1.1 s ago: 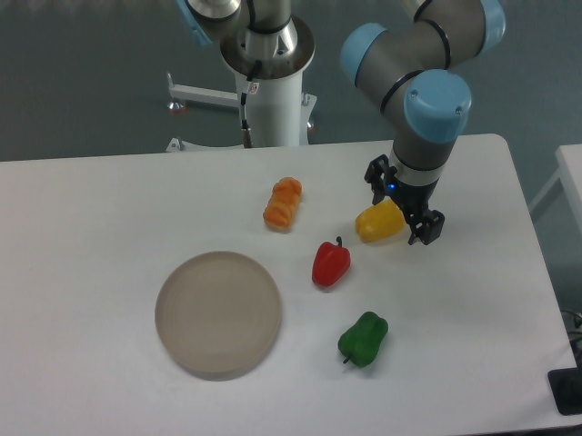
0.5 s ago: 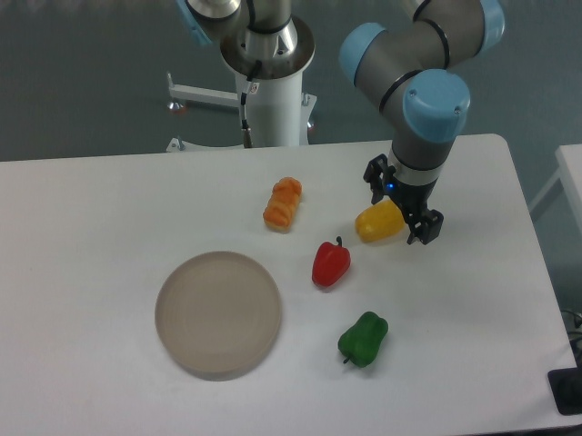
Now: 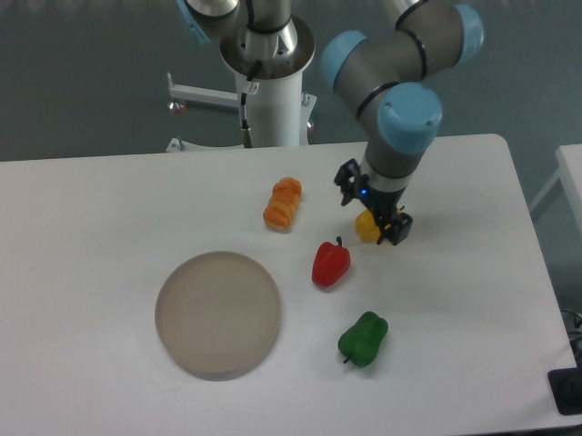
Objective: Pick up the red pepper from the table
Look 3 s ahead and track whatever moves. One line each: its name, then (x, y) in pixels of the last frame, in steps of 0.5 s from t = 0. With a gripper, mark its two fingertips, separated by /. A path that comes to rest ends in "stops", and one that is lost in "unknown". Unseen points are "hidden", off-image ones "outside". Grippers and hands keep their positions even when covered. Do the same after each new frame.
red bell pepper: (331, 264) (331, 264) (331, 264) (330, 264) (338, 259) (367, 243) (397, 225)
gripper: (381, 238)/(348, 202) (360, 257)/(320, 230) (344, 266)/(304, 241) (344, 273)/(304, 249) (335, 266)/(328, 262) (383, 237)/(375, 233) (407, 224)/(400, 217)

